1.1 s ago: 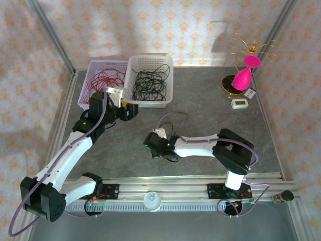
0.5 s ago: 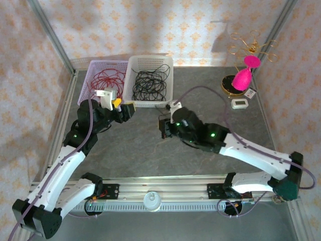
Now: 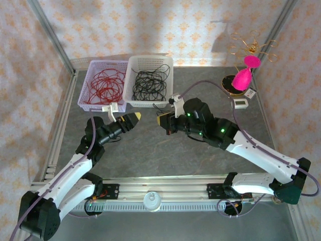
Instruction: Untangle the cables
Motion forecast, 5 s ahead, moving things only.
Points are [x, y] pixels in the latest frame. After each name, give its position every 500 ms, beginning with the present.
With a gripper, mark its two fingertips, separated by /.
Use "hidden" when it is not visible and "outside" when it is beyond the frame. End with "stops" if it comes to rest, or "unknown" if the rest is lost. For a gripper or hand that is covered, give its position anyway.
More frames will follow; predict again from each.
short black cable: [160, 111] [156, 113] [153, 113] [155, 112] [158, 111] [157, 108] [141, 110] [123, 116] [130, 129] [129, 128] [125, 124]
robot's left gripper: [135, 116]/[140, 114] [144, 116]/[147, 114] [151, 111]/[155, 109] [149, 104]/[152, 101] [146, 105]/[146, 105] [132, 103]/[132, 103] [114, 91]/[114, 91] [117, 83]/[117, 83] stops
robot's right gripper: [159, 118]/[159, 118] [155, 121]/[156, 121] [153, 121]/[153, 120] [152, 113]/[152, 113] [161, 104]/[161, 104] [185, 97]/[186, 97] [197, 102]/[212, 104] [148, 115]/[161, 107] [123, 125]/[129, 117] [126, 116]/[130, 111] [116, 120]/[117, 119]

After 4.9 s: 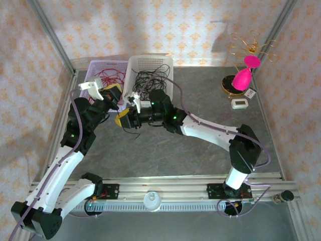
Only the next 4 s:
short black cable: [123, 128] [134, 110] [144, 52] [145, 65] [148, 83] stops
robot's left gripper: [118, 84]/[118, 84] [102, 90]/[114, 88] [101, 112]/[112, 110] [106, 118]/[116, 117] [108, 119]/[118, 118] [111, 116]/[121, 114] [113, 118]/[123, 115] [105, 118]/[118, 114] [90, 117]/[107, 113]
robot's right gripper: [116, 121]/[117, 118] [127, 107]/[127, 107] [140, 51]/[140, 51] [146, 66]/[146, 66] [146, 77]/[153, 77] [170, 74]/[185, 73] [217, 121]/[235, 125] [223, 114]/[239, 119] [218, 108]/[235, 112]

